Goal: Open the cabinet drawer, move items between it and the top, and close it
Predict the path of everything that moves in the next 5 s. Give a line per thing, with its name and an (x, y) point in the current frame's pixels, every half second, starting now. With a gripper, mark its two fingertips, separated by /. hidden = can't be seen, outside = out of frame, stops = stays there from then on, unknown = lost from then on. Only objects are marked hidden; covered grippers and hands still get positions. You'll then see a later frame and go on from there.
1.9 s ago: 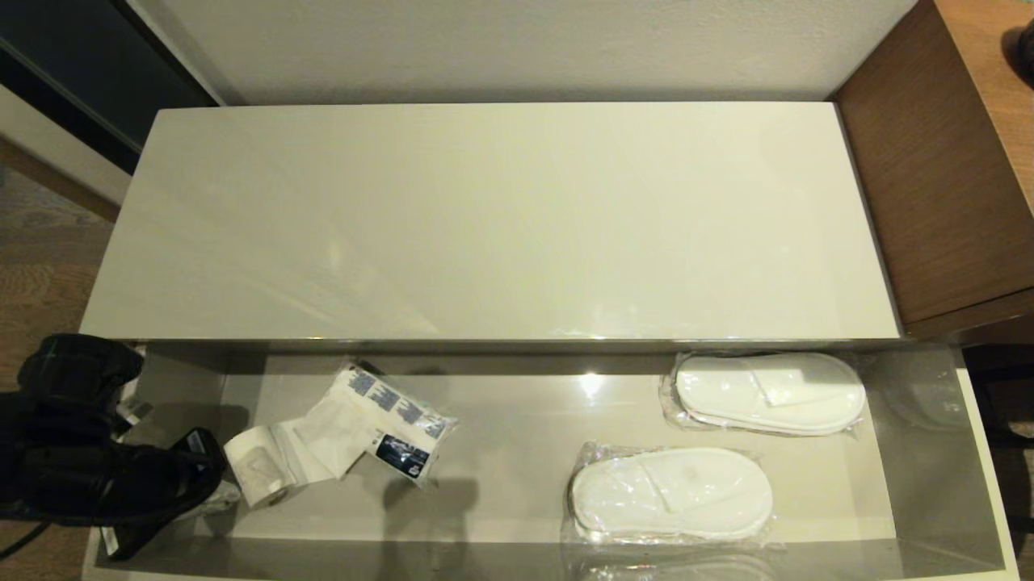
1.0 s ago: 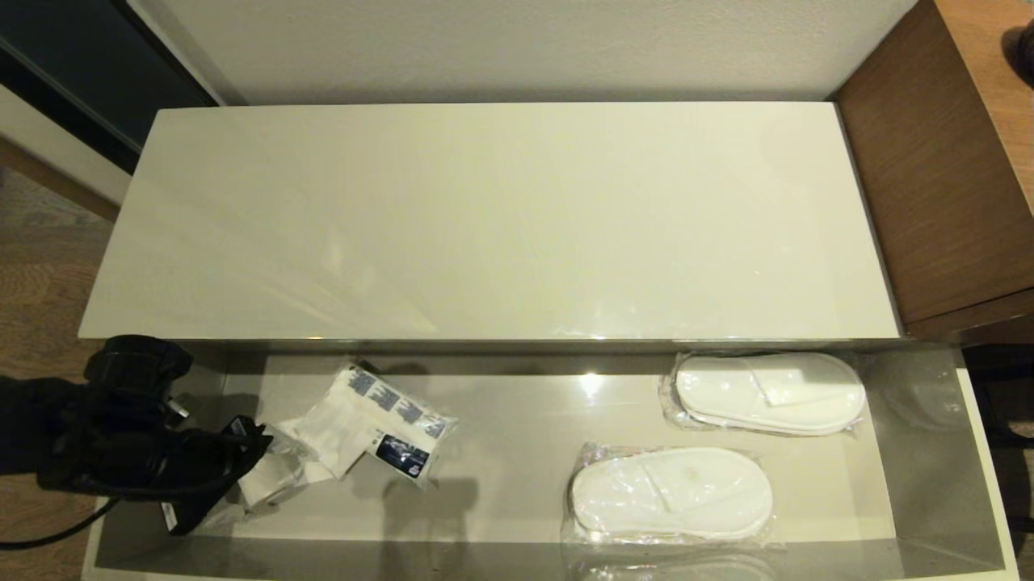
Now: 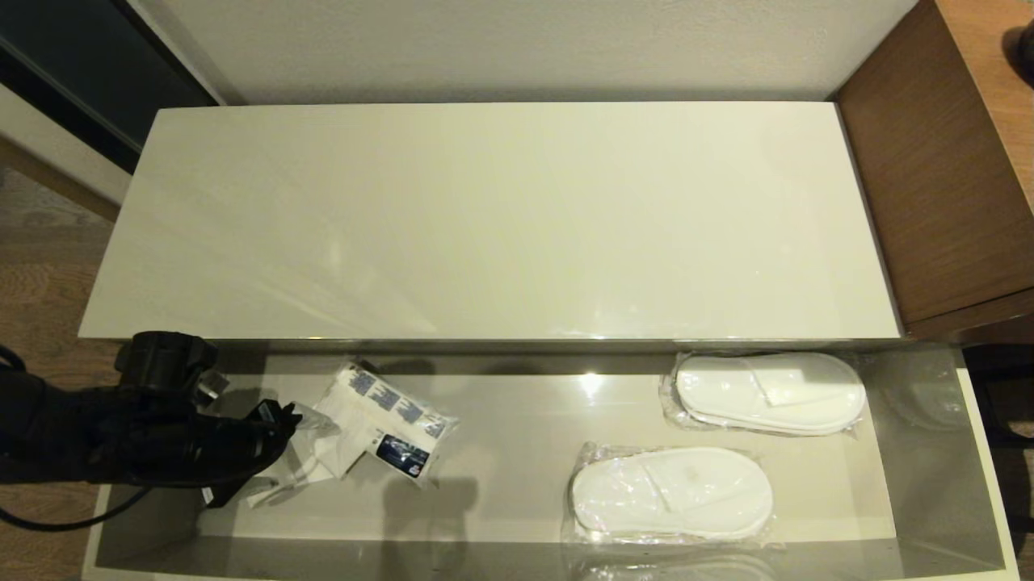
robot's left gripper: (281, 465)/(339, 407) (307, 453)/(368, 404) (325, 433)/(384, 391) (334, 413)/(386, 367) (328, 406)/(379, 359) (282, 419)/(329, 361) (264, 445)/(306, 376) (245, 470)/(287, 398) (228, 474)/(272, 403) (220, 448)/(265, 381) (215, 435)/(260, 369)

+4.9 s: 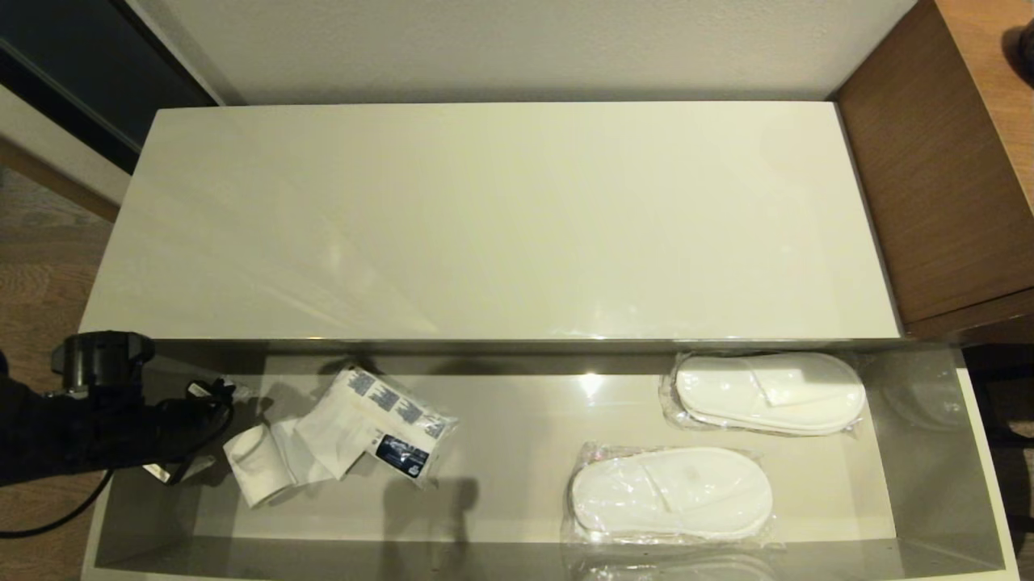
robot's left gripper: (215, 437)/(260, 371) (216, 433)/(260, 368) (211, 450)/(254, 382) (221, 459)/(268, 394) (215, 467)/(270, 405) (204, 453)/(274, 404) (215, 481)/(283, 432) (215, 473)/(284, 428) (216, 456)/(286, 417) (223, 460)/(293, 422) (243, 456)/(282, 435)

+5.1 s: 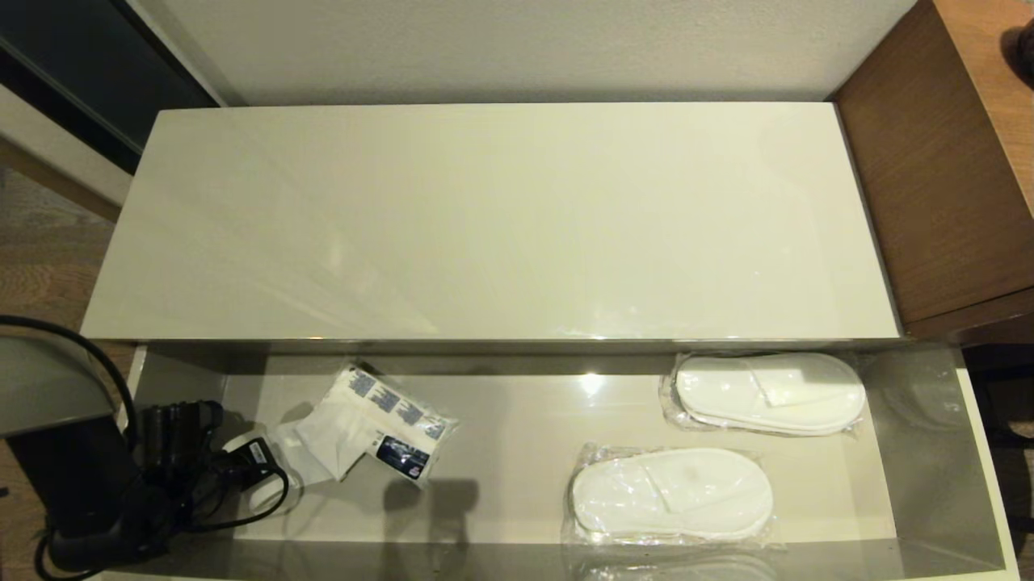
white toilet paper roll: (294, 454) (294, 454) (290, 450) (286, 447) (246, 432) (162, 336) (181, 290) (214, 288) (238, 278) (246, 255) (255, 232)
robot's left gripper: (245, 456)/(280, 437) (247, 458)/(280, 440) (247, 458)/(280, 440) (240, 444)/(274, 426) (197, 388)/(239, 376) (121, 234)/(174, 236) (175, 200)/(223, 203) (274, 215)/(313, 219) (296, 241)/(331, 244) (317, 209)/(351, 212) (324, 127)/(358, 130)

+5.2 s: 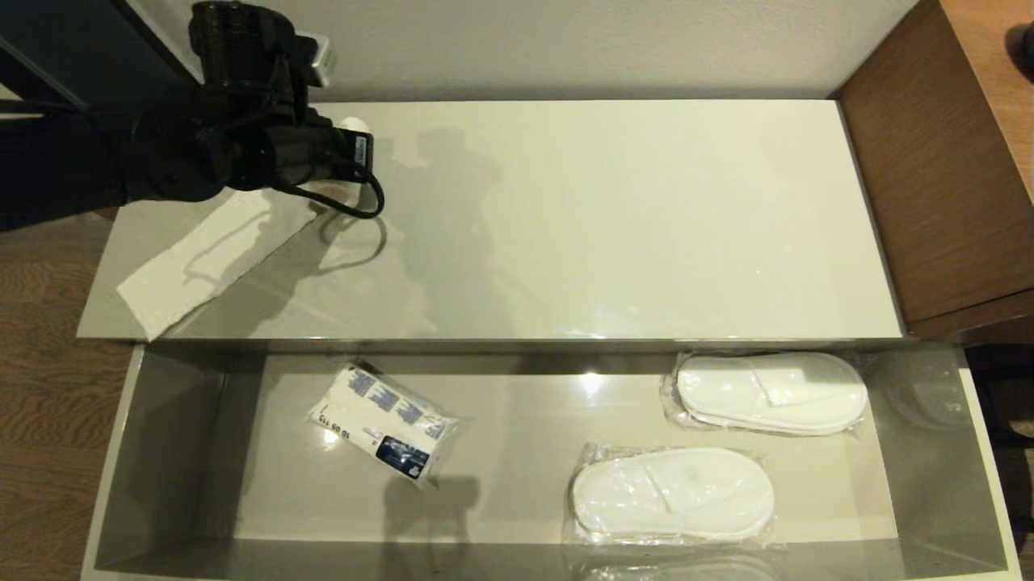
white toilet paper roll: (258, 223) (278, 219) (296, 221) (291, 239) (291, 236) (292, 236) stops
robot's left gripper: (346, 115)/(377, 121) (402, 123)/(432, 129) (403, 164)/(432, 171) (376, 211)/(406, 215) (387, 196)/(416, 199) (391, 193)/(420, 196) (391, 192)/(420, 194) (381, 193)/(431, 198) (369, 183)/(441, 189) (300, 134)/(396, 138) (194, 160)/(268, 163)

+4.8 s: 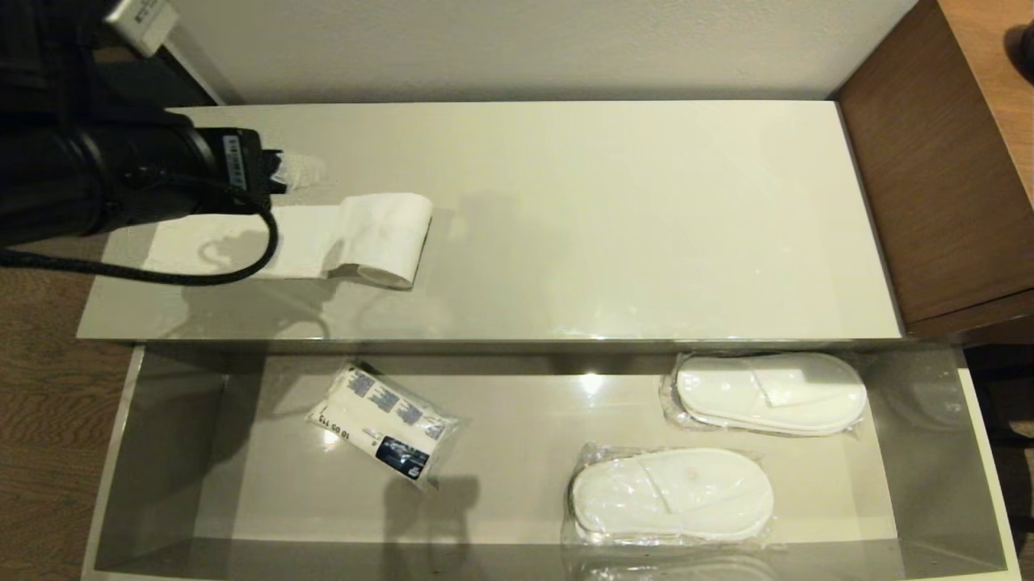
robot's left gripper: (232, 133)/(332, 136) (107, 267)/(110, 267) outside outside stops

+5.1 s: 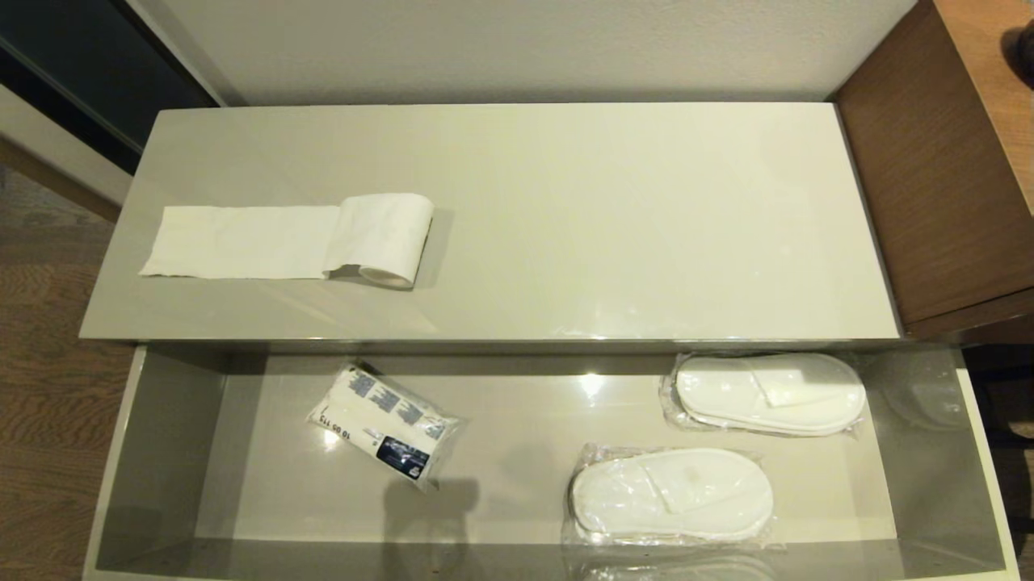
robot's left gripper: outside outside outside outside outside/(12, 575) (12, 575)/(13, 576) (13, 576)/(14, 577) (14, 578)/(16, 579) outside outside outside

